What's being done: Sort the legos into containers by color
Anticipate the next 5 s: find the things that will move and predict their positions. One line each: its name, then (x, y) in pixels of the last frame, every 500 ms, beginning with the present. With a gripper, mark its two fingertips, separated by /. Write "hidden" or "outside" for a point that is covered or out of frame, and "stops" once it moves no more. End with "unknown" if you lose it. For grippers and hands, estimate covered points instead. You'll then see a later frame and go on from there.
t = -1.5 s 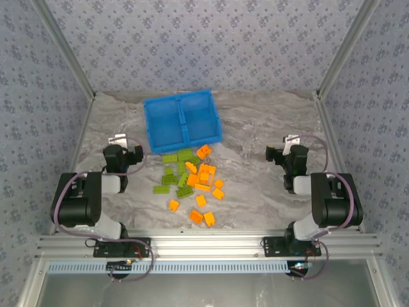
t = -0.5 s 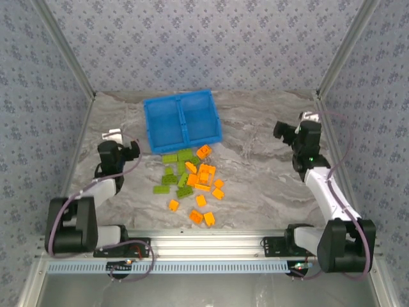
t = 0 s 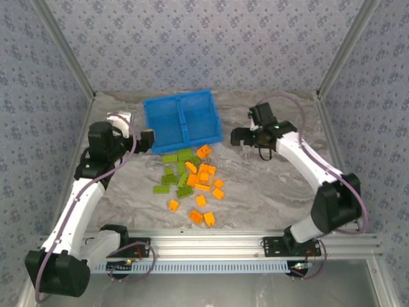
orange rounded lego: (204, 152) (204, 152) (204, 152) (204, 152) hidden hidden hidden hidden (191, 126) stops
robot's left gripper: (127, 127)/(150, 131) (150, 143)/(167, 160) (151, 141)/(168, 158) (156, 143)/(172, 161) (157, 144)/(173, 162) (157, 144)/(173, 162) (157, 145)/(173, 163) (161, 145)/(175, 165) stops
robot's right gripper: (236, 139)/(259, 141) (203, 148)/(224, 150) (195, 152)/(214, 155) (200, 152)/(212, 154) (216, 157)/(223, 158) (204, 151)/(223, 147) (211, 154)/(217, 152) (197, 122)/(204, 120) (197, 121)/(204, 120) (199, 113)/(210, 113) (209, 167)/(221, 167)

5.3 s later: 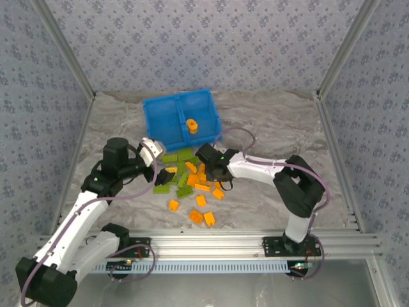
orange lego window frame: (205, 177) (208, 175) (203, 139) (202, 121) (204, 122) (206, 125) stops
robot's left gripper: (162, 148)/(176, 168) (162, 148)/(176, 168) (162, 148)/(176, 168) (162, 148)/(176, 168) (164, 149)/(177, 169) (151, 143)/(172, 151) (142, 193)/(161, 187) (147, 196)/(169, 191) (149, 194)/(162, 193) (143, 187)/(166, 183) (145, 186)/(167, 186)
robot's right gripper: (212, 174)/(220, 175) (216, 175)/(217, 175) (213, 151)/(213, 151) (209, 106)/(209, 106) (204, 112)/(210, 110) (212, 107)/(227, 105) (217, 136)/(237, 134) stops

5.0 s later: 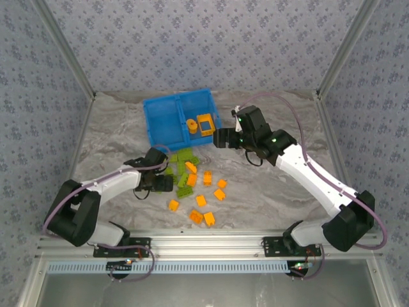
green lego brick: (160, 189) hidden (160, 189) (159, 190) hidden hidden hidden (167, 130) stops
robot's left gripper: (146, 186)/(167, 186) (150, 187)/(163, 186) (148, 188)/(166, 187) (150, 188)/(163, 187) (152, 140)/(165, 138) (155, 113)/(170, 113) (150, 111)/(169, 109) (157, 172)/(176, 170) (162, 179)/(178, 177) (164, 178)/(177, 177) (161, 141)/(175, 141)
robot's right gripper: (217, 136)/(238, 135) (218, 137)/(239, 136) (219, 136)/(240, 136) (220, 136)/(241, 137) (223, 134)/(245, 135) (227, 133)/(250, 135) (227, 134)/(250, 135) (223, 135)/(246, 137) (223, 140)/(246, 142) stops

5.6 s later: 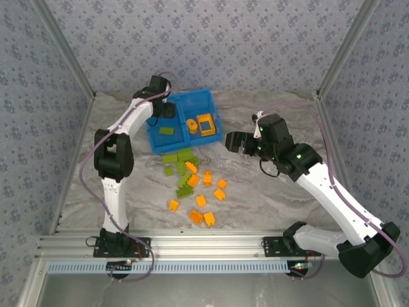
green lego brick: (184, 180) (184, 180) (184, 180) hidden hidden hidden hidden (164, 117) (160, 123) stops
robot's left gripper: (158, 112)/(170, 113) (157, 107)/(173, 107) (180, 146)/(194, 155) (180, 181)/(190, 188) (179, 179)/(187, 183) (180, 180)/(184, 182) (165, 116)/(171, 117) (160, 109)/(167, 108) (162, 114)/(171, 113) (182, 161)/(193, 177) (180, 185)/(190, 203)

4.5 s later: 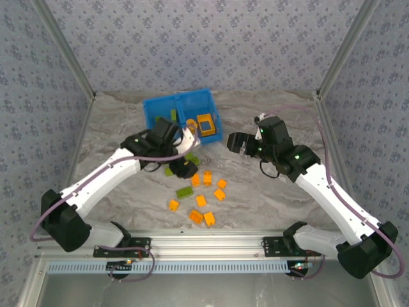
robot's left gripper: (183, 154)/(195, 169) (182, 183)/(191, 202) (182, 187)/(187, 196) (185, 163)/(191, 170) (177, 131)/(188, 139) (177, 186)/(189, 195) (179, 190)/(184, 194) (180, 162)/(185, 165) (158, 112)/(164, 112) (161, 113)/(169, 113) (154, 100)/(168, 99)
robot's right gripper: (231, 140)/(254, 144) (234, 142)/(256, 147) (235, 143)/(257, 148) (236, 142)/(258, 148) (241, 142)/(262, 148) (240, 145)/(261, 151) (240, 145)/(261, 152) (241, 144)/(262, 151) (243, 143)/(263, 151) (244, 143)/(264, 150) (226, 153)/(249, 154)

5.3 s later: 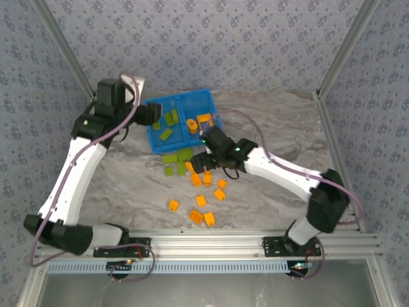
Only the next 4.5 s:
narrow orange lego piece: (191, 168) hidden hidden hidden (199, 104) hidden hidden hidden (205, 125) (205, 125)
orange lego brick: (196, 180) (196, 180) (196, 180) (196, 180) (196, 180) (196, 180) (196, 180) (196, 180) (193, 182) (185, 189)
robot's left gripper: (139, 105)/(157, 108) (145, 127)/(166, 136) (146, 127)/(168, 136) (142, 126)/(164, 136) (141, 126)/(164, 139) (145, 127)/(166, 142) (155, 130)/(174, 147) (161, 134)/(177, 154) stops
robot's right gripper: (197, 163)/(218, 155) (190, 171)/(203, 165) (188, 171)/(194, 168) (191, 148)/(196, 146) (198, 110)/(203, 110) (200, 122)/(209, 120) (213, 137)/(225, 135) (205, 170)/(219, 169) (203, 174)/(216, 173) (207, 175)/(213, 175)

